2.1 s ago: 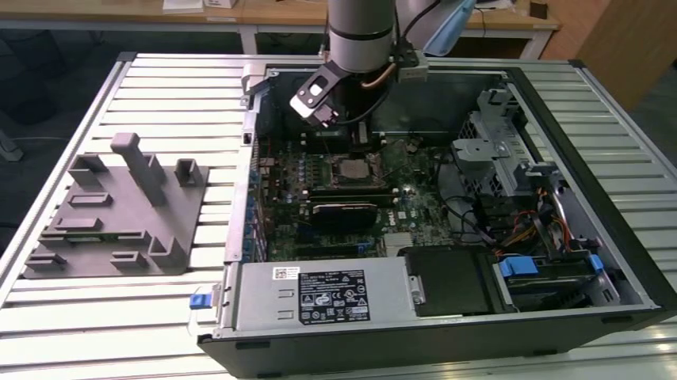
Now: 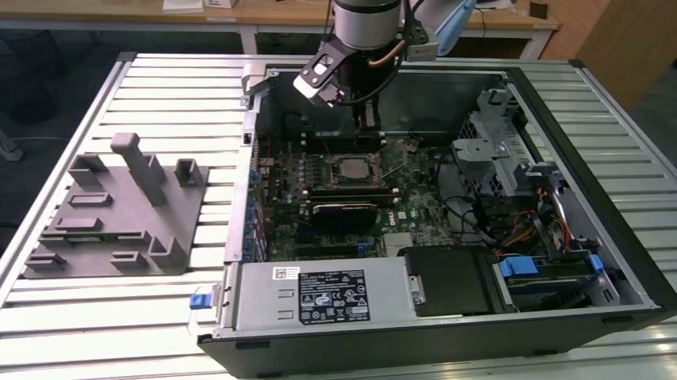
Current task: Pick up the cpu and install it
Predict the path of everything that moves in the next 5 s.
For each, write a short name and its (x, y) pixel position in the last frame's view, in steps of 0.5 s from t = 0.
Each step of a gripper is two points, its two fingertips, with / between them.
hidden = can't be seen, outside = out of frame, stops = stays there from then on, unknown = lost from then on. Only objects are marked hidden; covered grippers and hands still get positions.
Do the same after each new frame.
gripper: (362, 144)/(362, 144) (363, 144)/(362, 144) (364, 144)/(364, 144) (368, 144)/(368, 143) (373, 144)/(373, 143) (378, 143)/(378, 143) (384, 143)/(384, 143) (390, 143)/(390, 143) (394, 142)/(394, 142) (401, 142)/(401, 141) (410, 141)/(410, 141)

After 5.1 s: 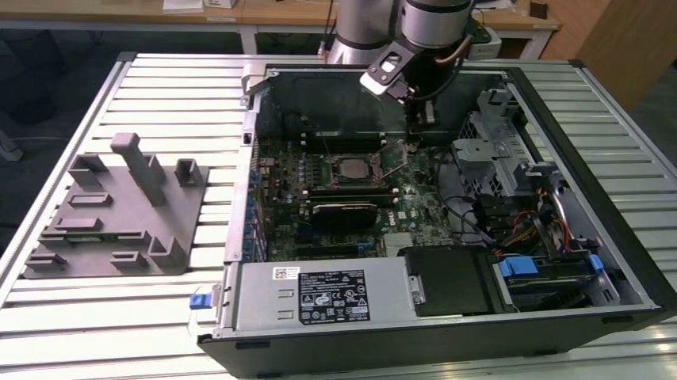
metal CPU socket retention frame: (391, 159) (391, 159) (391, 159) (389, 159) (386, 158) (382, 157) (379, 156) (369, 159) (357, 166) stops
gripper: (411, 141)/(411, 140) (418, 142)/(418, 141) (419, 145)/(419, 145) (418, 149)/(418, 149) (415, 151)/(415, 151) (402, 151)/(402, 151) (389, 151)/(389, 151) (386, 152)/(386, 151) stops

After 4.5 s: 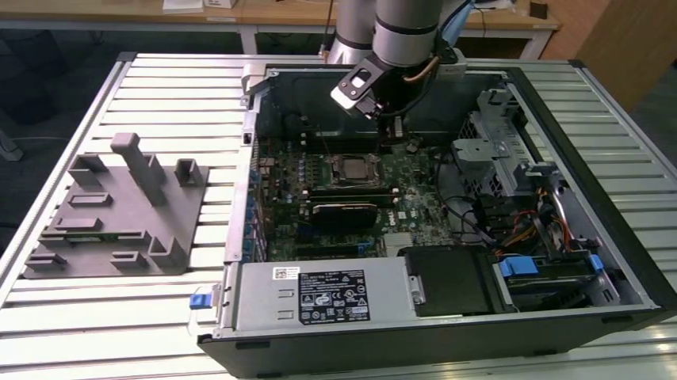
gripper: (383, 152)/(382, 152) (382, 152)/(381, 152) (375, 153)/(374, 153) (370, 155)/(370, 155) (366, 158)/(366, 158) (363, 160)/(363, 160) stops

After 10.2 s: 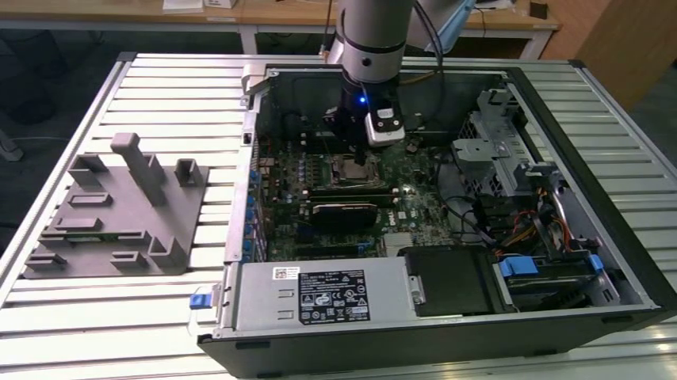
gripper: (360, 161)/(359, 161) (359, 161)/(359, 161) (359, 162)/(359, 162) (359, 162)/(359, 162) (356, 162)/(356, 162) (356, 162)/(356, 162) (354, 162)/(354, 162) (351, 162)/(351, 162) (349, 162)/(348, 162) stops

